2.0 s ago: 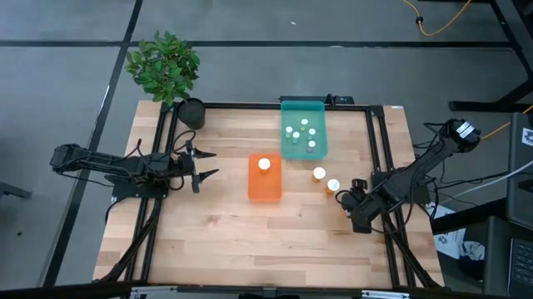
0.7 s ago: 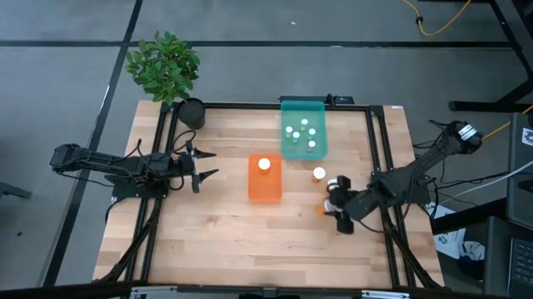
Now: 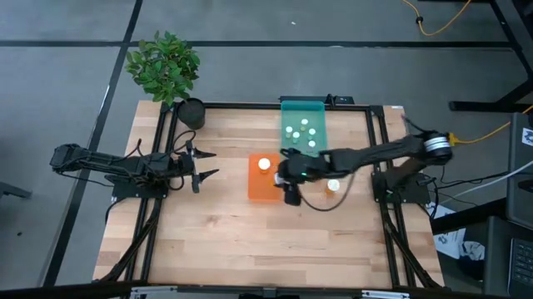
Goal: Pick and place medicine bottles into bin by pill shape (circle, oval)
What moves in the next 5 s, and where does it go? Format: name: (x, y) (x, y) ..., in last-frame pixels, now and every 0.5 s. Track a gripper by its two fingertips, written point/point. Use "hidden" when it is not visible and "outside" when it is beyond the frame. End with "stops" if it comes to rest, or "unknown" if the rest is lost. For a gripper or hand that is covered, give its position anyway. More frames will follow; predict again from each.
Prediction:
amber pill bottle with white cap: (277, 180) (261, 179) (260, 179) (259, 178) (259, 179) (260, 180) hidden hidden hidden hidden hidden
robot's right gripper: (275, 185)/(276, 174) (259, 184)/(260, 174) (257, 183)/(258, 172) (253, 179)/(255, 167) (267, 180)/(268, 167) (256, 180)/(256, 175) (252, 180)/(252, 179) (256, 179)/(256, 179) (257, 180)/(257, 180) (258, 180)/(258, 179) (266, 173)/(266, 173)

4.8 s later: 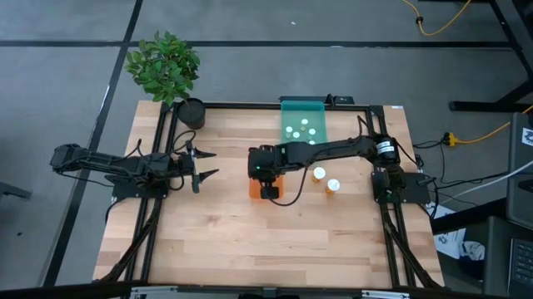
amber pill bottle with white cap: hidden (268, 177) hidden hidden hidden hidden hidden hidden (263, 178) hidden (308, 202)
robot's right gripper: (259, 177)/(259, 176) (269, 168)/(269, 168) (274, 178)/(273, 168) (272, 181)/(270, 169) (271, 181)/(269, 169) (268, 183)/(266, 171) (265, 182)/(263, 171) (262, 181)/(260, 171) (264, 177)/(264, 166) (303, 188)/(305, 176) (303, 209)/(304, 198)

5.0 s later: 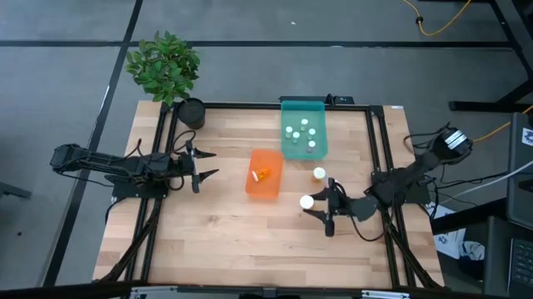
amber pill bottle with white cap: (308, 202) (297, 213) stops
robot's right gripper: (303, 209)/(304, 198) (293, 221)/(295, 210) (291, 216)/(294, 206) (290, 215)/(294, 205) (290, 215)/(294, 205) (289, 217)/(294, 203) (288, 216)/(293, 202) (292, 194)/(300, 178) (276, 169)/(279, 156) (269, 178)/(269, 166) (262, 177)/(261, 165)

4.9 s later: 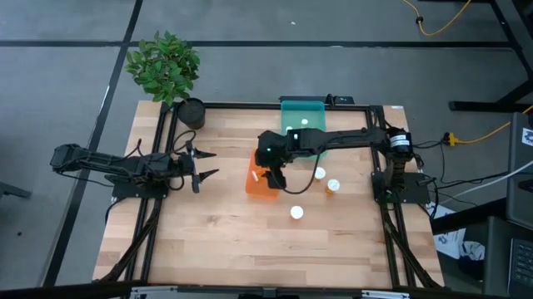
amber pill bottle with white cap: (261, 174) (261, 174) (261, 174) (261, 174) (261, 174) hidden hidden hidden hidden (319, 209) (322, 222)
robot's right gripper: (262, 177)/(261, 165) (264, 175)/(263, 163) (265, 173)/(265, 156) (266, 182)/(262, 166) (264, 187)/(259, 171) (263, 187)/(258, 171) (265, 184)/(262, 172) (262, 177)/(260, 169) (294, 198)/(291, 189) (315, 207)/(315, 197) (330, 228)/(327, 219)

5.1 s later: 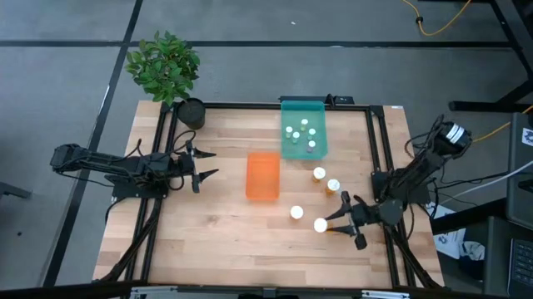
amber pill bottle with white cap: (322, 225) (324, 236) (325, 237) (325, 237) (325, 237) (325, 237) (325, 237) hidden hidden hidden hidden
robot's right gripper: (328, 229)/(325, 220) (316, 228)/(315, 220) (322, 231)/(321, 222) (317, 226)/(318, 210) (330, 224)/(332, 210) (327, 232)/(326, 216) (325, 243)/(322, 224) (319, 247)/(315, 229) (319, 243)/(316, 226) stops

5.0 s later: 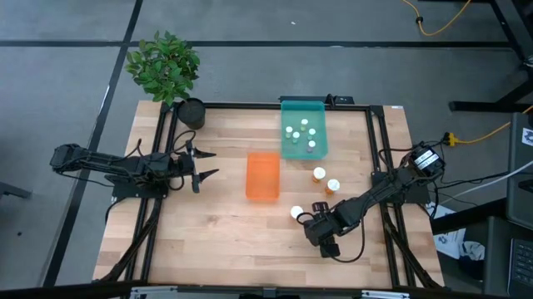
amber pill bottle with white cap: hidden hidden (315, 224) (317, 218) (315, 212) (316, 201) (315, 196) (311, 197) stops
robot's right gripper: (318, 239)/(316, 229) (306, 234)/(306, 223) (312, 229)/(311, 218) (312, 224)/(312, 214) (309, 219)/(311, 209) (312, 198)/(316, 190) (308, 198)/(314, 190) (304, 198)/(310, 190) stops

